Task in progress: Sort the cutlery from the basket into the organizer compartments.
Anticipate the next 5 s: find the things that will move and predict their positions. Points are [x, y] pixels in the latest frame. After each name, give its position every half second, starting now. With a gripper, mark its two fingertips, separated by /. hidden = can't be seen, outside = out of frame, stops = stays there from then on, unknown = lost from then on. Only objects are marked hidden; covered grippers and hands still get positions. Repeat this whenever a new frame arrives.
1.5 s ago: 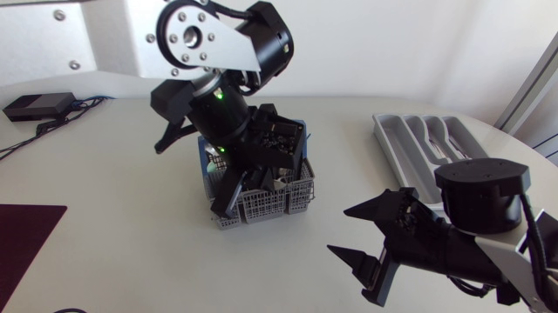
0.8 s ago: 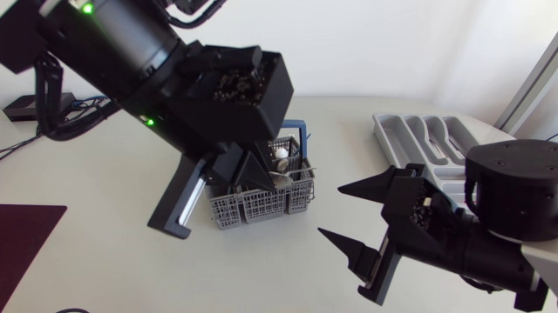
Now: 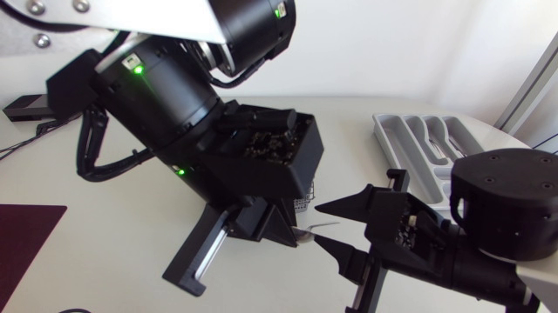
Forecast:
large metal spoon: [312, 231] [322, 225] [332, 219] [384, 158] [413, 127] [419, 127] [421, 134] [423, 140] [424, 141] [424, 141] hidden
robot's left gripper: [290, 254]/[290, 254] [296, 255]/[296, 256] [319, 160]/[317, 195] [265, 125]/[274, 174] [221, 139]/[234, 189] [193, 157]/[209, 205] [183, 172]/[200, 219] [181, 187]/[198, 232] [187, 190]/[202, 219] [203, 196]/[205, 199] [204, 182]/[205, 182]
robot's right gripper: [305, 235]/[315, 211] [307, 231]/[308, 229] [321, 234]/[321, 233] [381, 175]/[381, 175] [413, 130]/[413, 130] [426, 123]/[426, 123] [423, 135]/[423, 135] [418, 142]/[427, 141] [384, 135]/[395, 132] [335, 157]/[335, 157] [310, 175]/[310, 175]

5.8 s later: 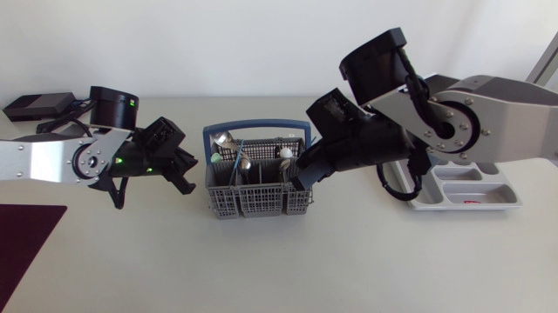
robot's left gripper: [194, 164]/[198, 168] [211, 192]/[215, 199] [220, 185]/[223, 191] [216, 184]/[220, 191] [221, 182]/[225, 190] [225, 183]/[229, 191] [228, 185]/[232, 193] [229, 185]/[234, 193] [230, 189]/[234, 197] stops
robot's right gripper: [297, 166]/[299, 165] [310, 168]/[310, 168] [303, 162]/[306, 160] [294, 171]/[306, 167] [288, 164]/[300, 162] [285, 150]/[298, 149] [284, 160]/[297, 160] [282, 162]/[294, 162] [276, 164]/[288, 164] [276, 160]/[288, 160] [277, 155]/[283, 155]

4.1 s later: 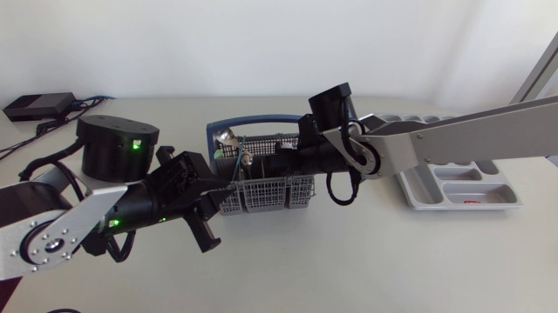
small metal teaspoon: [288, 171] [289, 171] [290, 170] [290, 167] [290, 162] [321, 162] [399, 168] [477, 174] [474, 188] [472, 199] [473, 199]
robot's right gripper: [276, 164]/[288, 164] [277, 159]/[288, 159] [277, 155]/[282, 155] [271, 155]/[272, 155] [269, 154]/[269, 154] [296, 127]/[296, 127] [415, 115]/[415, 115] [471, 168]/[471, 168] [471, 187]/[471, 187] [457, 190]/[470, 190] [425, 156]/[442, 152]

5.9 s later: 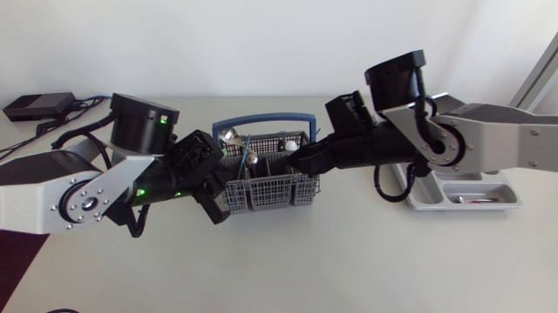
robot's left gripper: [227, 175]/[232, 183] [226, 174]/[231, 181] [226, 180]/[231, 186] [226, 180]/[231, 187] [226, 181]/[231, 188] [226, 181]/[231, 188] [226, 181]/[231, 188] [226, 181]/[231, 188] [242, 171]/[247, 177] [239, 166]/[246, 170] [237, 167]/[245, 169]
robot's right gripper: [282, 162]/[297, 157] [252, 161]/[268, 155] [245, 155]/[260, 149] [243, 157]/[258, 151] [239, 158]/[254, 153] [235, 169]/[250, 162] [240, 160]/[247, 156] [243, 160]/[251, 155] [249, 156]/[263, 148] [254, 153]/[269, 144] [258, 152]/[273, 143]

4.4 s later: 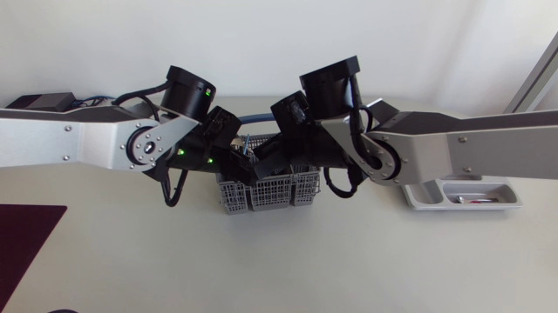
round metal teaspoon: hidden hidden [252, 171] [254, 171] [256, 171] [257, 171] hidden hidden hidden [265, 165] [266, 165]
robot's left gripper: [243, 167]/[250, 172] [235, 165]/[243, 167] [240, 167]/[248, 168] [244, 167]/[251, 168] [247, 166]/[254, 167] [254, 161]/[259, 162] [260, 162]/[260, 162] [254, 163]/[259, 164] [256, 160]/[264, 162] stops
robot's right gripper: [253, 152]/[268, 144] [258, 153]/[273, 144] [259, 156]/[274, 148] [258, 159]/[274, 150] [259, 162]/[274, 154] [261, 165]/[275, 156] stops

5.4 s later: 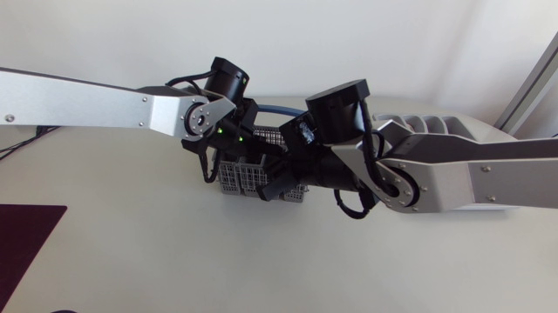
round metal teaspoon: hidden hidden [250, 155] [243, 143] [241, 133] [250, 132] [258, 136] stops
robot's left gripper: [262, 158]/[264, 159] [254, 164]/[254, 164] [248, 155]/[248, 155] [239, 132]/[239, 132] [230, 120]/[230, 120] [251, 130]/[251, 130] [260, 132]/[260, 132] [254, 127]/[254, 127] [252, 117]/[252, 117] [256, 121]/[256, 121] [257, 124]/[257, 124]
robot's right gripper: [261, 169]/[276, 160] [256, 171]/[271, 162] [256, 171]/[270, 162] [256, 171]/[271, 161] [262, 151]/[278, 139] [266, 152]/[283, 141] [276, 135]/[292, 125] [285, 132]/[301, 123] [275, 142]/[293, 130] [252, 152]/[270, 139] [246, 148]/[263, 136]

